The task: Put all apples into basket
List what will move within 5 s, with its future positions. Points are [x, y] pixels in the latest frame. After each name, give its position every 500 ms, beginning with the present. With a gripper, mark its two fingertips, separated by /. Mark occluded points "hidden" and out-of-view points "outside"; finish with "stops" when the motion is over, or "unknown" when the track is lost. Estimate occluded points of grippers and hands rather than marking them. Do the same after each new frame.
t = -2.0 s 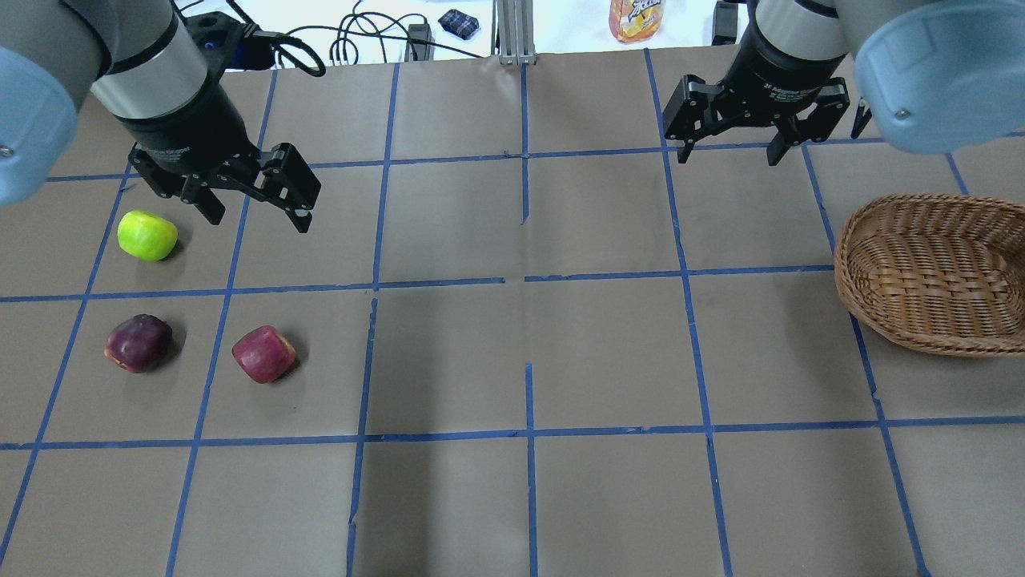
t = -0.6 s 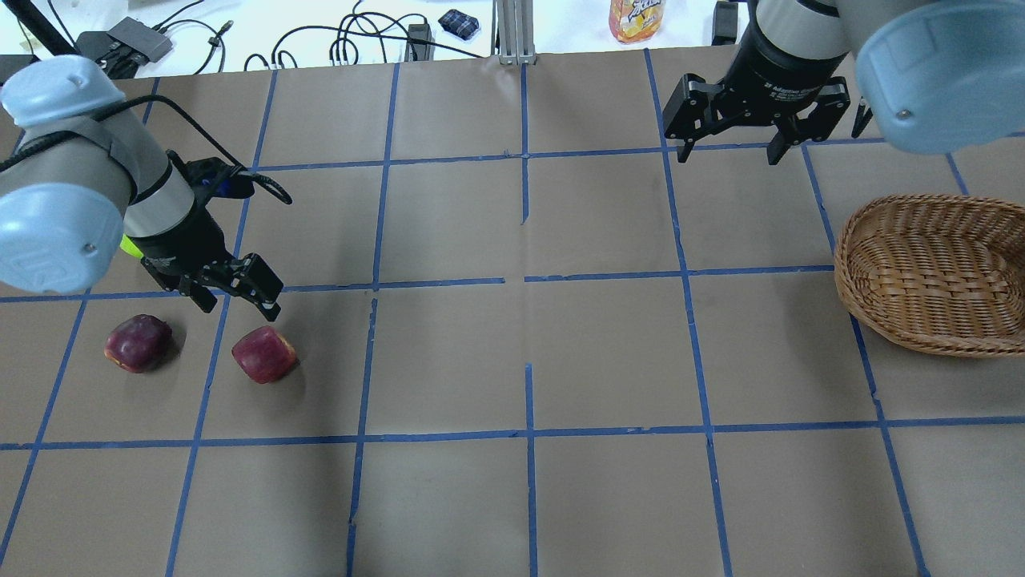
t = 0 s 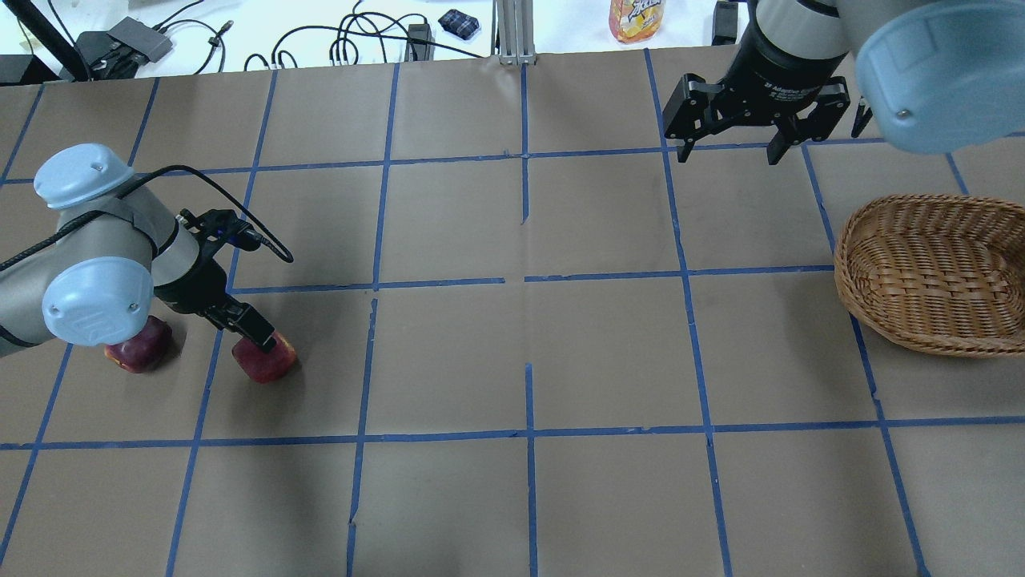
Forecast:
red apple: [264, 354] [264, 354] [264, 354] [275, 338] [410, 290] [505, 272] [527, 268] [529, 262] [537, 264] [525, 263] [525, 263]
robot's left gripper: [228, 325]/[270, 345] [254, 331]/[289, 354] [257, 338]/[289, 360] [269, 321]/[305, 335] [391, 283]/[437, 281] [487, 268]/[534, 259] [488, 257]/[541, 246] [394, 234]/[449, 226] [191, 266]/[248, 271] [101, 324]/[151, 332] [95, 343]/[145, 351]
robot's right gripper: [683, 156]/[766, 159] [683, 156]/[766, 159] [683, 157]/[766, 160] [684, 156]/[766, 160] [683, 157]/[765, 160] [683, 157]/[765, 160] [682, 157]/[765, 160] [682, 157]/[765, 160] [682, 156]/[764, 160] [680, 157]/[762, 160] [608, 166]/[683, 178]

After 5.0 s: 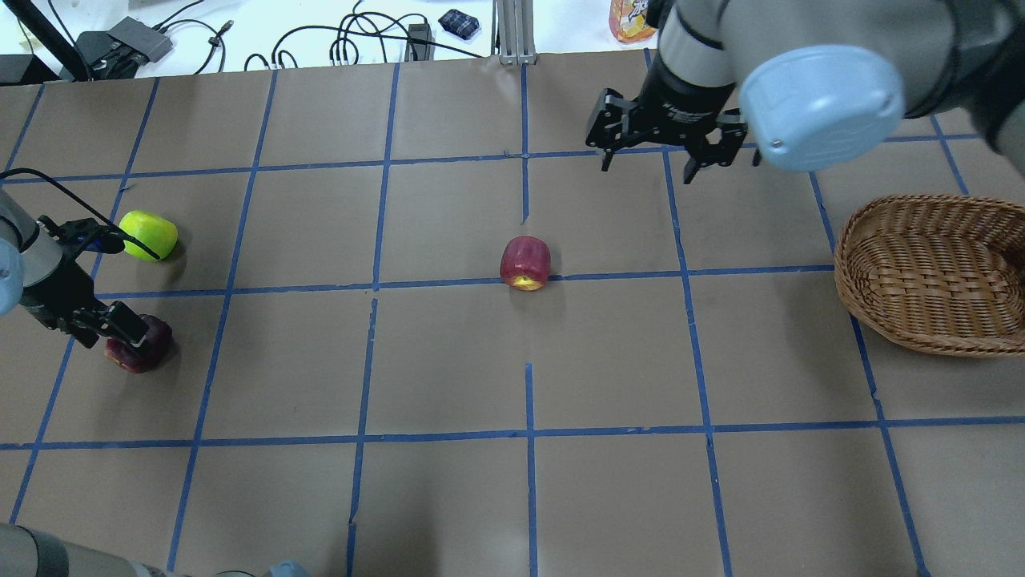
red apple: [525, 263] [525, 263] [525, 263] [534, 256] [580, 210] [760, 205] [906, 225] [1007, 259] [1004, 267] stops
dark purple apple: [139, 343] [139, 343] [138, 337] [175, 319] [277, 295] [422, 280] [498, 266] [520, 253] stops
robot's left gripper: [95, 343]/[145, 351] [109, 345]/[157, 352] [117, 337]/[158, 344] [151, 318]/[192, 325] [256, 297]/[299, 298] [414, 273]/[461, 264] [489, 277]/[536, 265] [489, 248]/[542, 234] [407, 221]/[461, 209] [239, 211]/[291, 214] [118, 206]/[169, 221]
robot's right gripper: [608, 166]/[683, 178] [508, 220]/[568, 231] [497, 251]/[553, 259] [504, 259]/[552, 265] [555, 208]/[604, 214] [733, 187]/[788, 191] [896, 220]/[952, 220] [987, 259]/outside [996, 271]/outside [999, 259]/outside [934, 217]/[987, 211]

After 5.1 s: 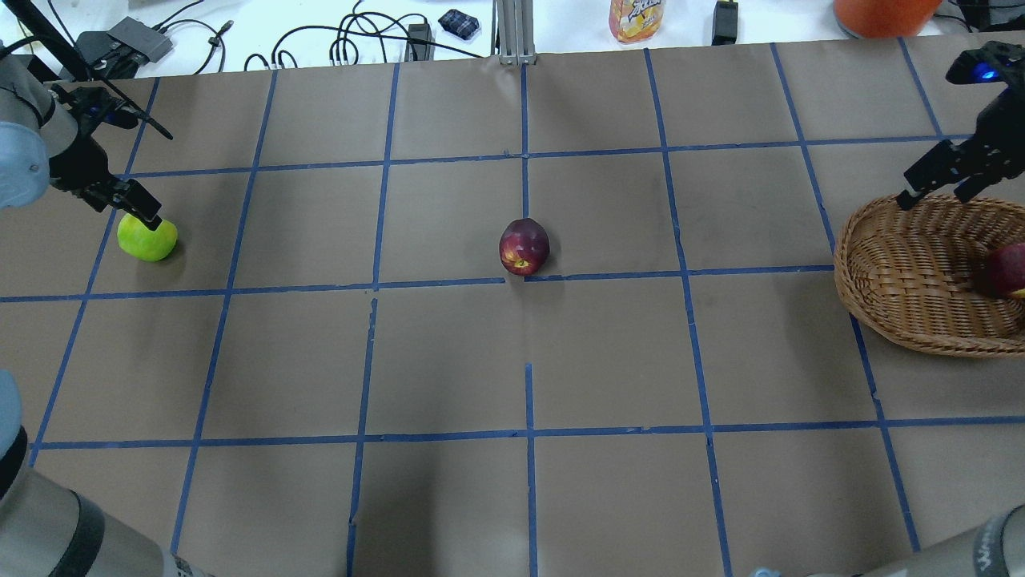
dark purple apple: [524, 247] [524, 247] [524, 247] [524, 247] [525, 247] [527, 248] [595, 216] [688, 186] [850, 212] [971, 251] [972, 280]
green apple: [147, 236] [147, 236] [149, 233] [154, 236] [156, 240] [157, 239] [214, 222] [298, 205] [461, 216] [537, 251] [543, 260]
robot's left gripper: [104, 207]/[155, 224] [92, 227]/[139, 240] [118, 231]/[161, 241] [122, 229]/[164, 236] [134, 234]/[174, 239] [140, 237]/[177, 242] [145, 224]/[184, 227] [277, 205]/[322, 202] [467, 222]/[519, 215] [516, 261]/[568, 250] [478, 229]/[533, 213]
robot's right gripper: [903, 207]/[958, 201] [749, 185]/[814, 186] [593, 194]/[655, 202] [517, 217]/[574, 229] [502, 234]/[557, 244] [503, 242]/[555, 251] [523, 222]/[571, 229] [656, 181]/[708, 182] [834, 215]/[887, 204] [954, 258]/[1002, 245] [961, 266]/[1016, 252]

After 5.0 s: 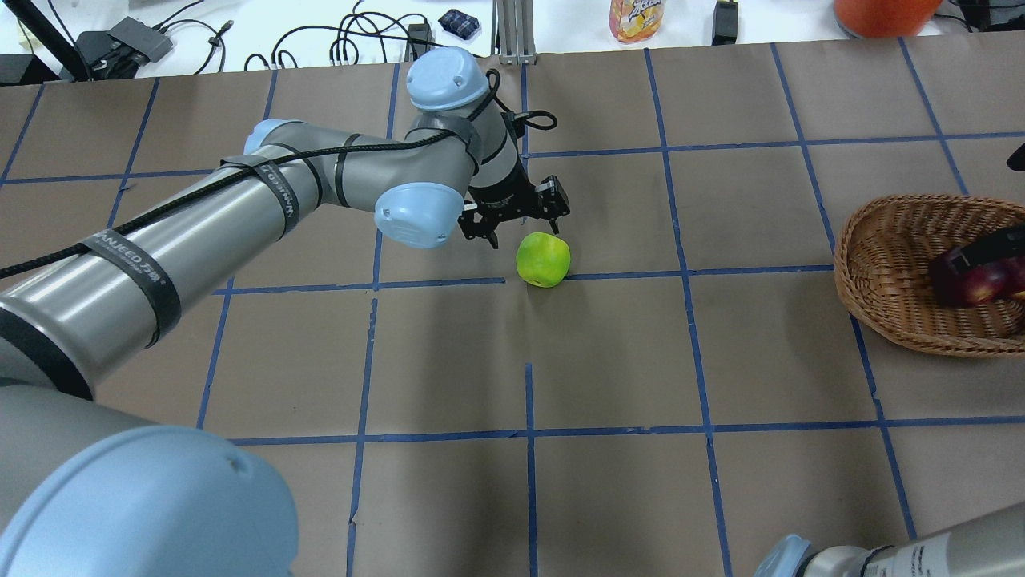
dark purple apple: [972, 280] [971, 295] [969, 309] hidden hidden hidden hidden hidden hidden [969, 309] [967, 305]
green apple: [543, 260] [545, 260] [548, 260] [548, 260] [548, 260] [549, 260] [551, 260] [653, 252] [796, 240] [897, 245] [920, 259]
robot's left gripper: [478, 229]/[533, 213] [345, 175]/[409, 162] [185, 166]/[267, 171] [176, 206]/[265, 197] stops
robot's right gripper: [961, 266]/[1016, 252] [919, 245]/[975, 230] [752, 210]/[813, 203] [583, 201]/[645, 207] [530, 229]/[589, 240] [519, 249]/[575, 261] [526, 258]/[577, 266] [574, 223]/[626, 230] [734, 219]/[791, 220] [880, 249]/[935, 242] [904, 258]/[963, 249]

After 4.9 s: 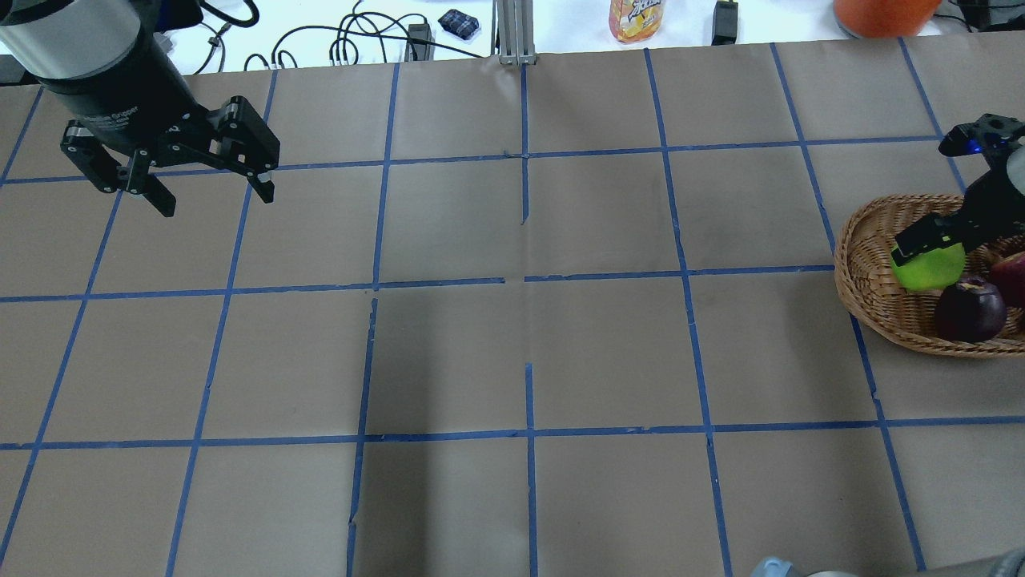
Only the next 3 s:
dark purple apple: [969, 309] [960, 293] [951, 288] [943, 285] stops
green apple: [929, 264] [898, 245] stops
robot's right gripper: [899, 260]/[958, 251] [922, 241]/[985, 233] [916, 155]/[994, 153] [741, 137]/[833, 142] [662, 149]/[754, 157] [657, 155]/[746, 157] [670, 151]/[758, 150]

